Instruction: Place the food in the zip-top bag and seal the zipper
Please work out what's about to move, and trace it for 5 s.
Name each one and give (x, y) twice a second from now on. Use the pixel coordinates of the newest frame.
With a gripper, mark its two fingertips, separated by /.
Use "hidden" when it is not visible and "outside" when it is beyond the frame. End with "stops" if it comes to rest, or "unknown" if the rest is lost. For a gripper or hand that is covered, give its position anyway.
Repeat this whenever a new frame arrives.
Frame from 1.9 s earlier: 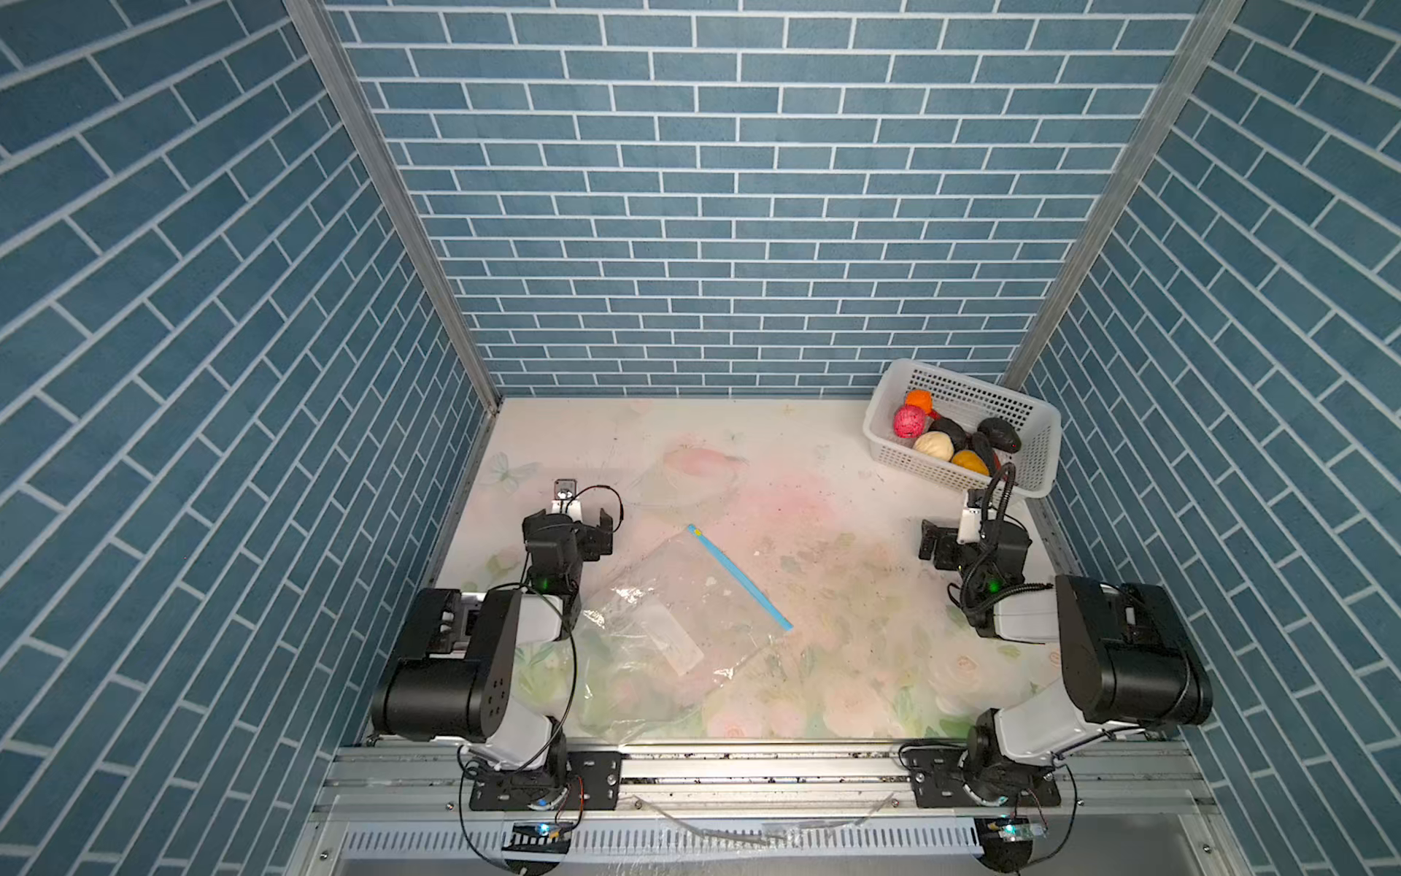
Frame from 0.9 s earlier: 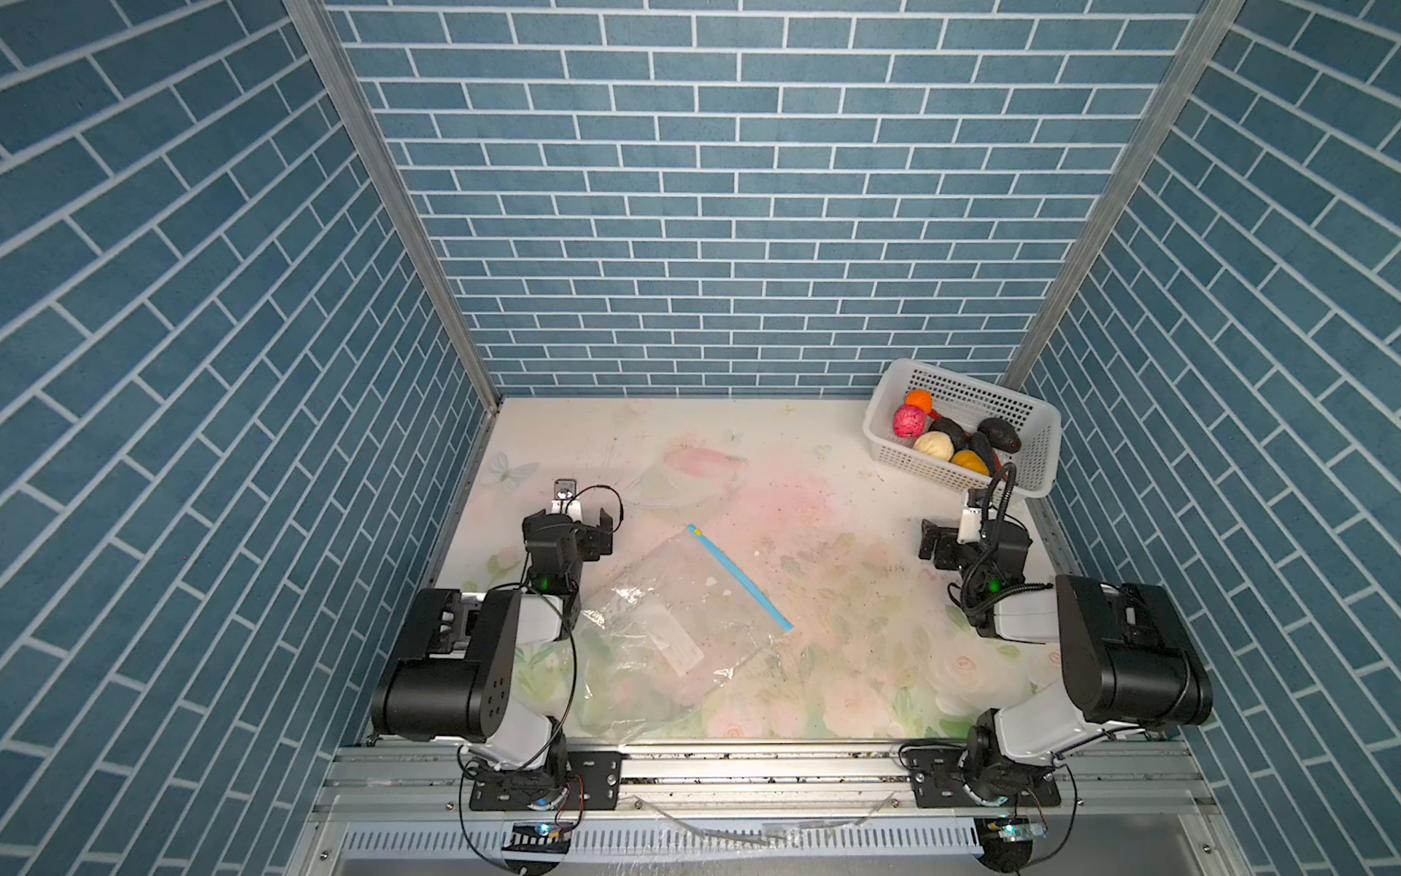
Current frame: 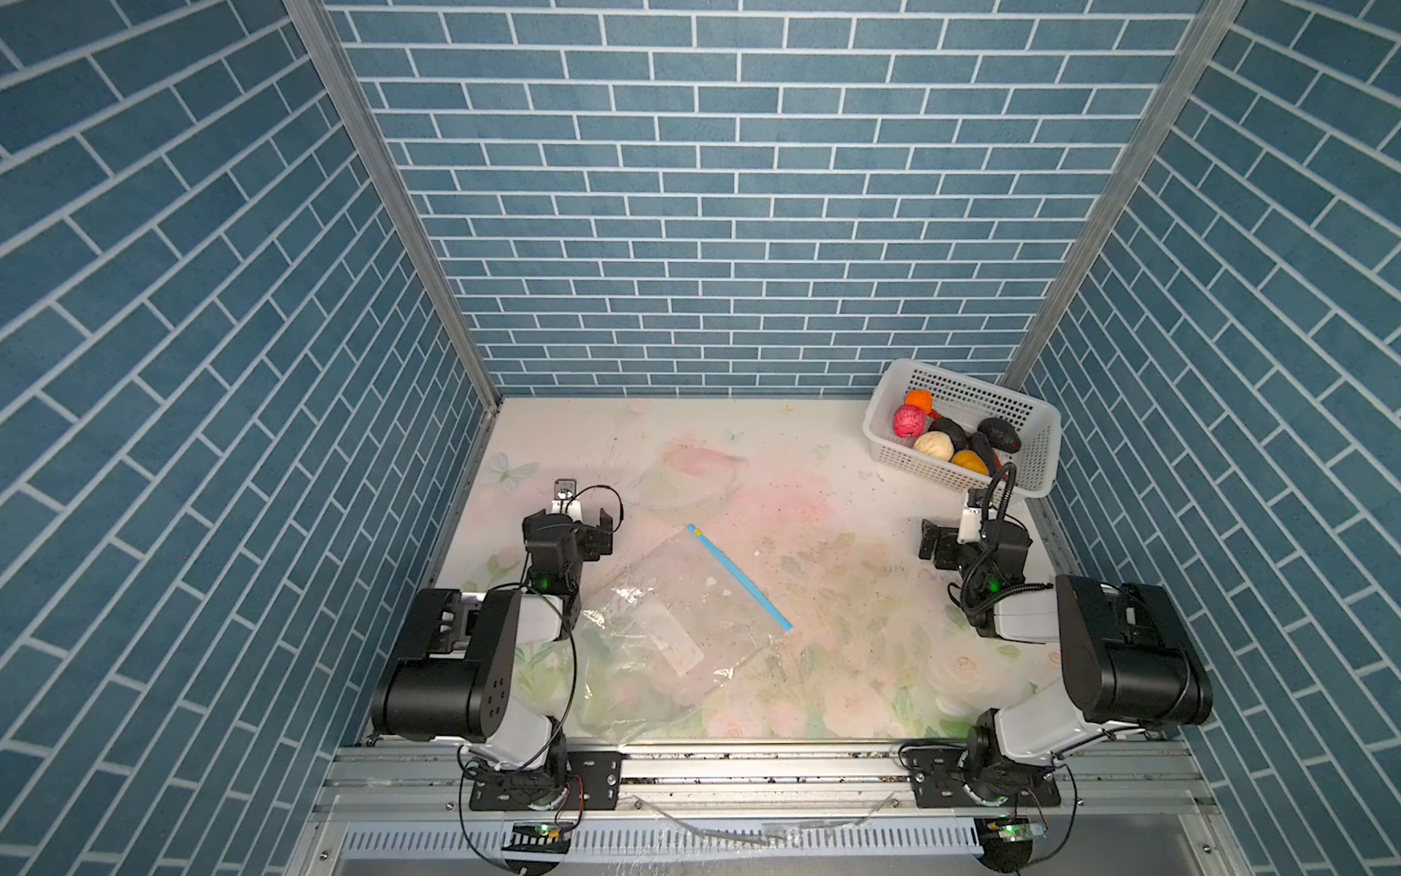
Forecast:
robot's left gripper: (548, 512)/(601, 513) (548, 512)/(601, 513) (552, 511)/(605, 513) (550, 477)/(606, 478) (588, 522)/(641, 515) (586, 601)/(639, 586) (596, 608)/(644, 595) (610, 611)/(651, 599) (615, 608)/(655, 596) (620, 608)/(661, 596) (659, 551)/(698, 538)
robot's right gripper: (926, 523)/(977, 527) (926, 523)/(977, 527) (927, 518)/(979, 523) (914, 503)/(966, 502) (820, 527)/(866, 512) (765, 584)/(800, 565) (750, 594)/(778, 582) (740, 590)/(761, 582) (742, 590)/(749, 588) (743, 585)/(744, 585) (740, 569)/(740, 569)

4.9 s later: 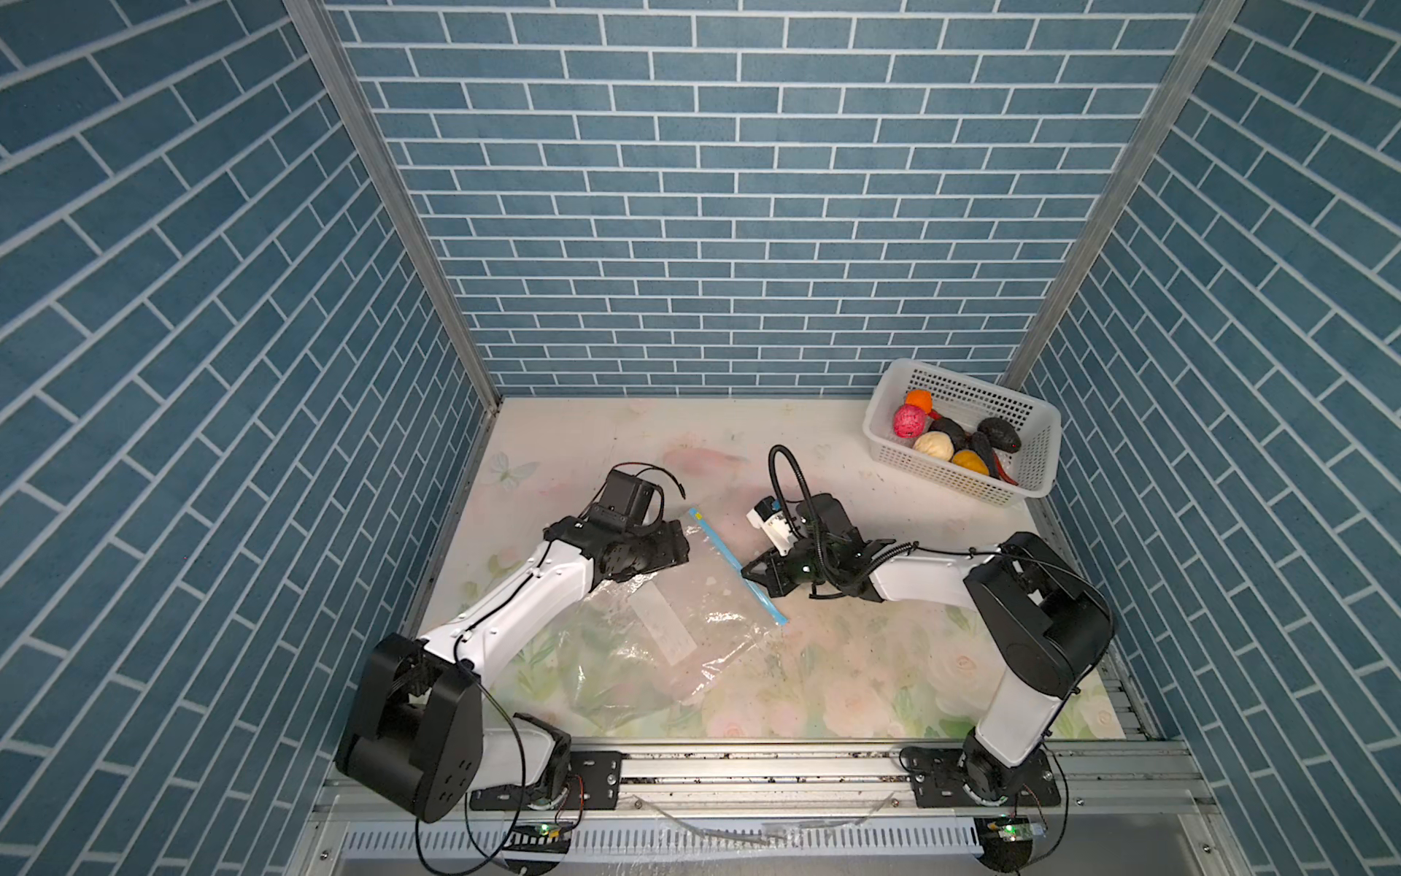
clear zip-top bag with blue zipper: (655, 620) (652, 613) (649, 607) (646, 600) (646, 599) (648, 599) (652, 595) (655, 590) (655, 585) (656, 579) (658, 574)
robot's left gripper: (649, 560)/(689, 548) (678, 551)/(716, 538) (694, 546)/(732, 533) (700, 551)/(727, 543) (712, 546)/(726, 542) (716, 548)/(729, 545) (720, 549)/(728, 548) (726, 546)/(727, 546) (729, 537)/(730, 537) (725, 536)/(726, 536) (720, 530)/(721, 530)
robot's right gripper: (742, 574)/(743, 573) (735, 565)/(735, 565) (730, 558)/(731, 557) (729, 558)/(730, 558) (729, 558)/(729, 557) (730, 563)/(731, 563) (732, 564)/(733, 563) (736, 569)/(737, 568) (737, 562)/(737, 562) (740, 566)/(753, 552) (759, 541)/(784, 525)

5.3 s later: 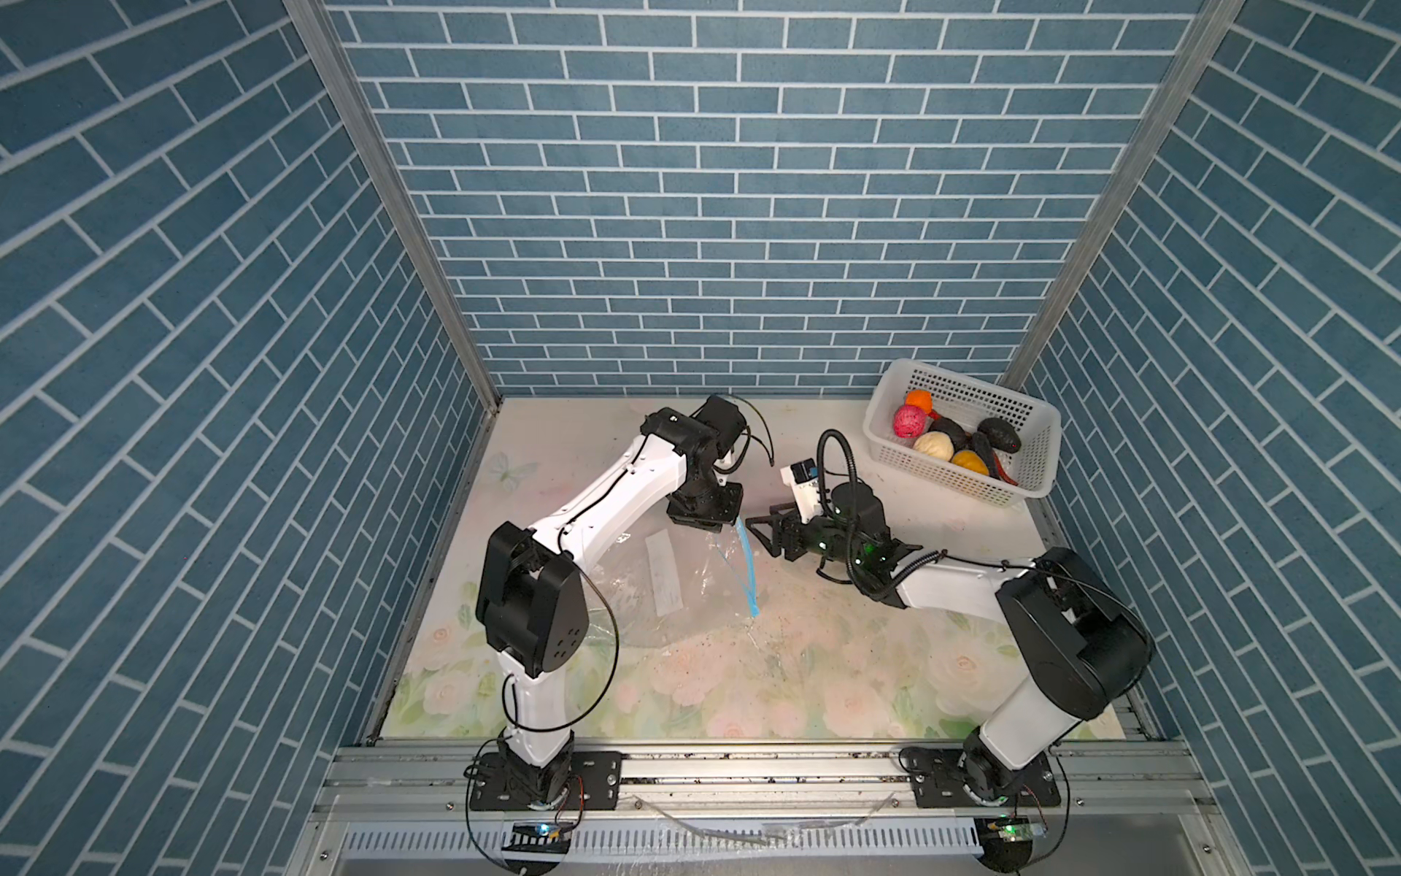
clear zip-top bag with blue zipper: (659, 572) (659, 570) (656, 559) (655, 557) (658, 559) (663, 556) (672, 550) stops
white plastic basket: (961, 431) (961, 431) (961, 431) (961, 431) (961, 431) (961, 431) (961, 431) (960, 431) (953, 434) (936, 445) (932, 448)
pink-red round fruit: (908, 420) (908, 420) (908, 420) (908, 420) (908, 420) (908, 420) (908, 420) (910, 426) (901, 433) (879, 447) (872, 453)
cream round food: (933, 447) (933, 447) (933, 447) (933, 447) (933, 447) (933, 447) (933, 447) (932, 447) (924, 452) (908, 465) (904, 470)
yellow-orange fruit: (968, 464) (968, 464) (968, 464) (968, 464) (968, 464) (968, 464) (968, 464) (968, 464) hidden (945, 478) (944, 482)
dark avocado: (948, 431) (948, 431) (948, 431) (948, 431) (948, 431) hidden hidden hidden hidden (914, 447) (910, 451)
dark avocado: (1000, 434) (1000, 434) (1000, 434) (1000, 434) (1000, 434) hidden hidden (1000, 434) (991, 434) (970, 438) hidden
dark purple eggplant: (985, 453) (985, 453) (985, 453) (985, 453) (985, 453) hidden hidden hidden hidden hidden (952, 469)
robot's left gripper: (719, 530)/(720, 530) (718, 532)/(718, 532) (715, 514)/(716, 514) (706, 520)/(706, 520) (714, 520)/(714, 520) (724, 514)/(724, 514) stops
robot's right gripper: (746, 522)/(769, 511) (739, 527)/(747, 525) (736, 527)/(739, 526) (727, 523)/(732, 522) (737, 526)/(749, 523) (815, 469)/(835, 471) (868, 418)/(898, 423) (852, 419)/(883, 423) (842, 436)/(861, 436) (828, 470)/(844, 467) (825, 484)/(845, 477)

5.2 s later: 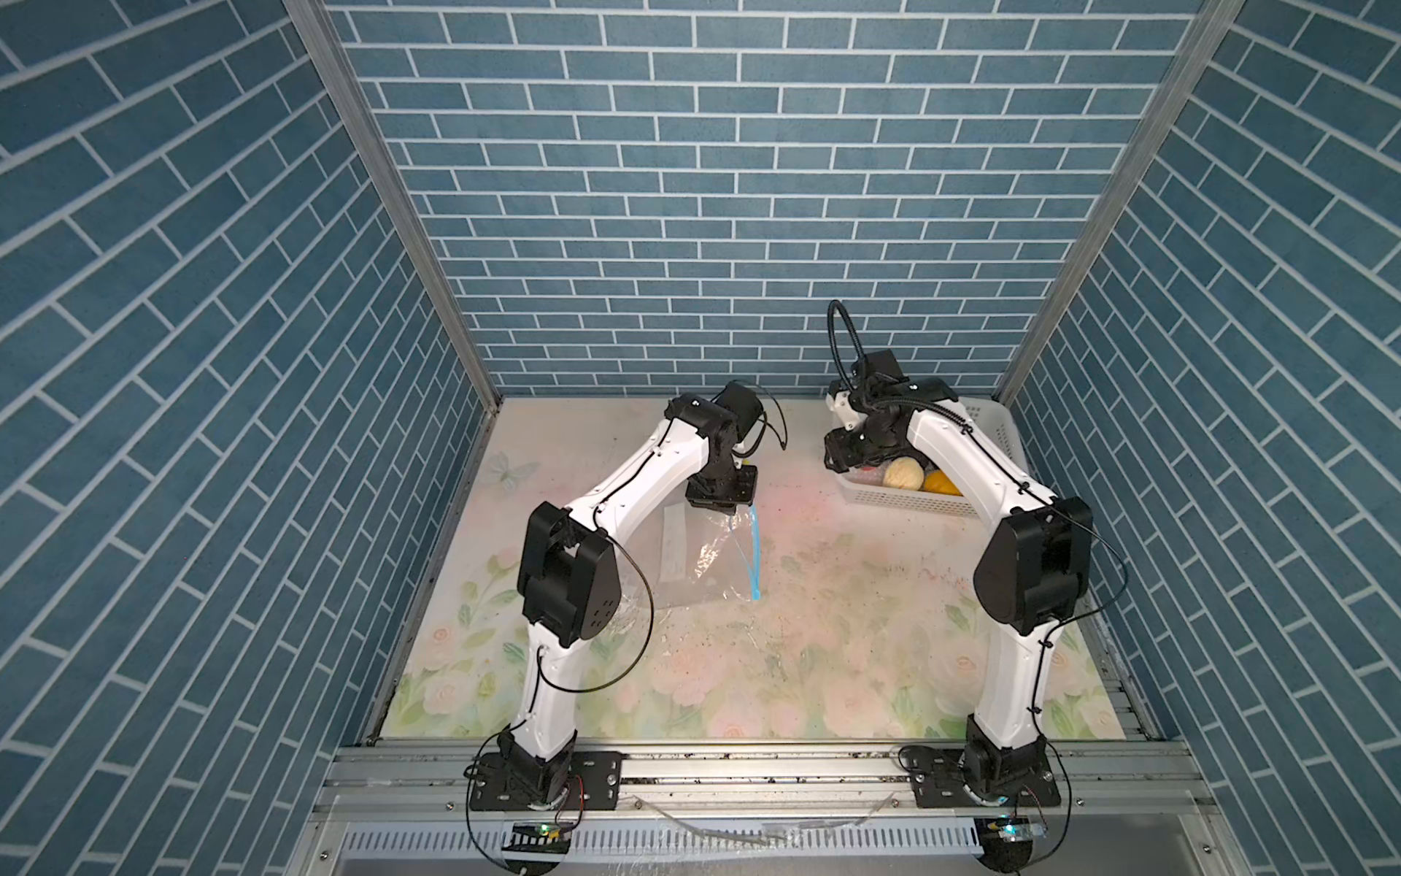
pink-red round fruit: (869, 456) (869, 456) (869, 456) (868, 454) (867, 453) (867, 453) (871, 451) (873, 448) (846, 461) (800, 485) (762, 506)
robot's right gripper: (829, 463)/(856, 456) (856, 446)/(888, 445) (850, 447)/(885, 446) (850, 449)/(885, 448) (850, 455)/(882, 454) (851, 453)/(878, 454) (858, 449)/(885, 450) (868, 445)/(895, 447) (818, 470)/(841, 470) (770, 500)/(789, 499) (756, 511)/(774, 510)

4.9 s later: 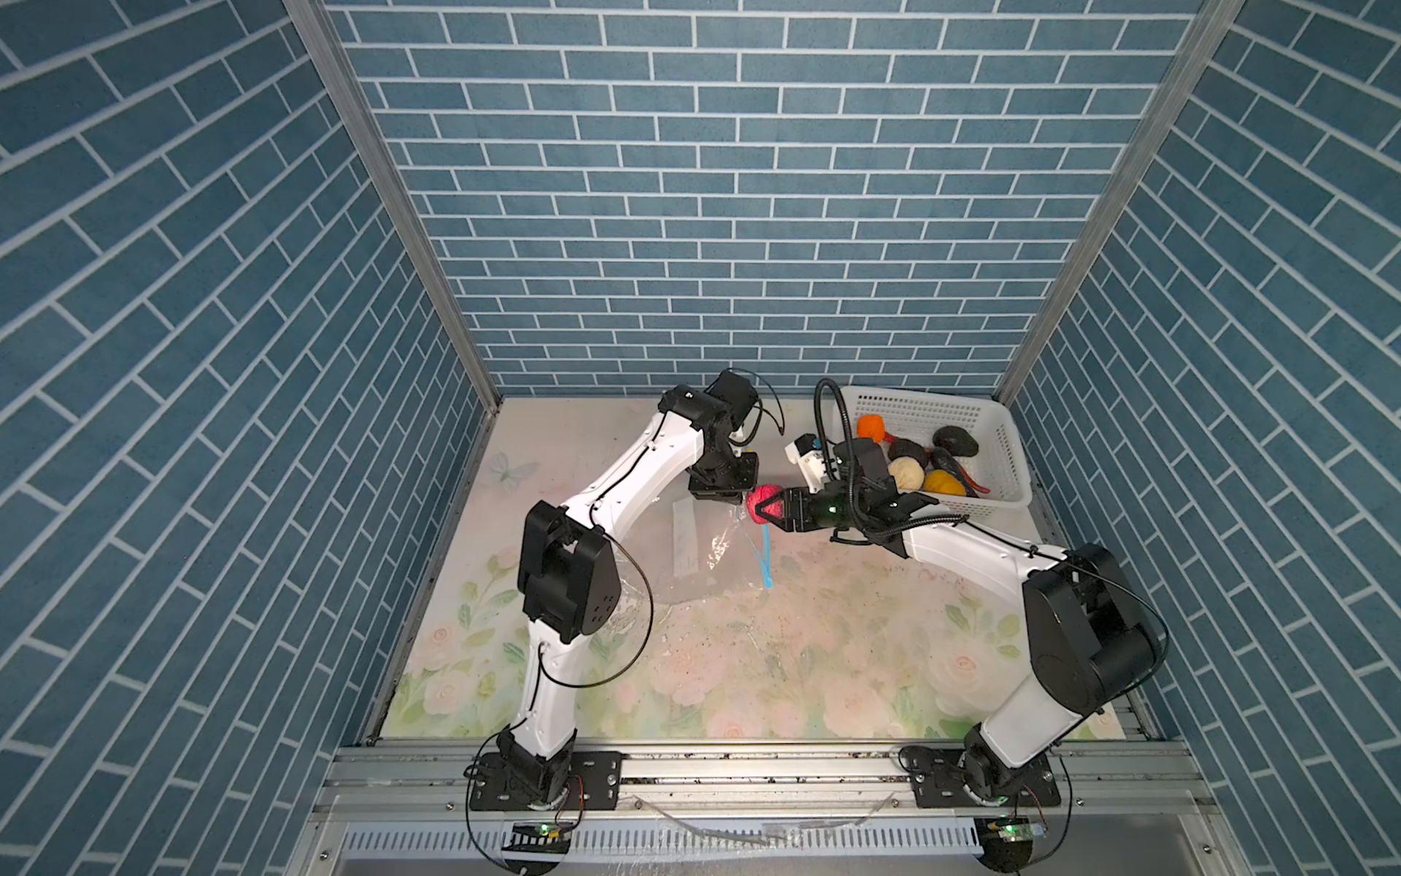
pink-red round fruit: (764, 504) (759, 512) (758, 520) (755, 529) (733, 555) (716, 567) stops
robot's right gripper: (757, 510)/(775, 508) (753, 516)/(771, 514) (752, 526)/(770, 524) (752, 533)/(772, 530) (752, 536)/(776, 533) (756, 534)/(781, 532) (797, 519)/(825, 517) (875, 465)/(911, 469) (892, 458)/(930, 462) (887, 457)/(929, 460) (878, 478)/(921, 481)

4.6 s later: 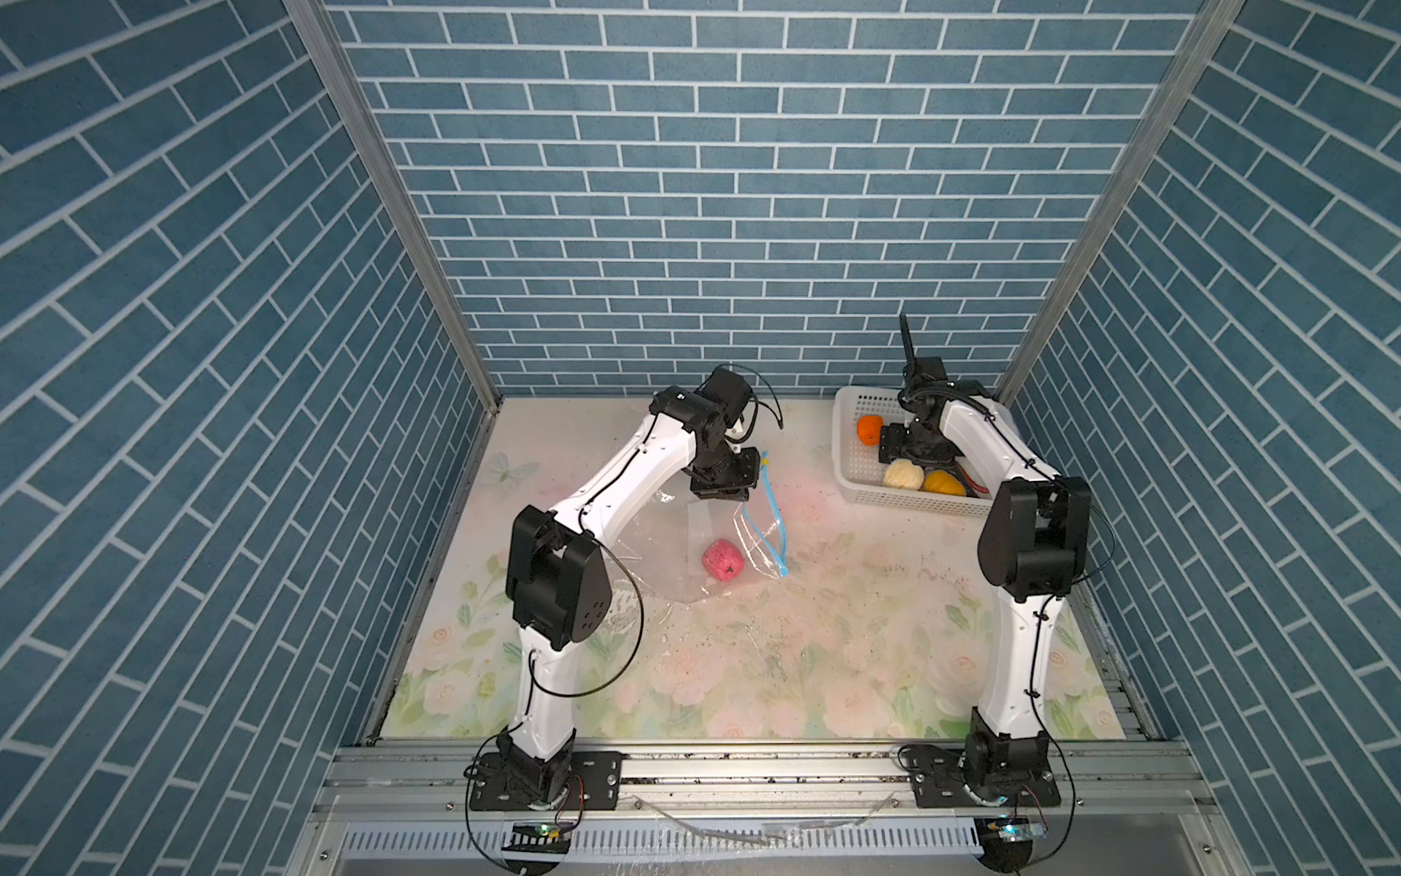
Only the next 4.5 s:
cream round food: (902, 473) (900, 473) (898, 473) (892, 468) (893, 452) (893, 445) (863, 464) (818, 478) (784, 491) (773, 511)
robot's right gripper: (885, 460)/(928, 464) (877, 478)/(919, 481) (877, 478)/(912, 481) (876, 469)/(909, 474) (878, 445)/(911, 453) (878, 438)/(911, 446) (853, 455)/(883, 460) (801, 492)/(823, 483) (770, 506)/(788, 490) (761, 526)/(778, 510)

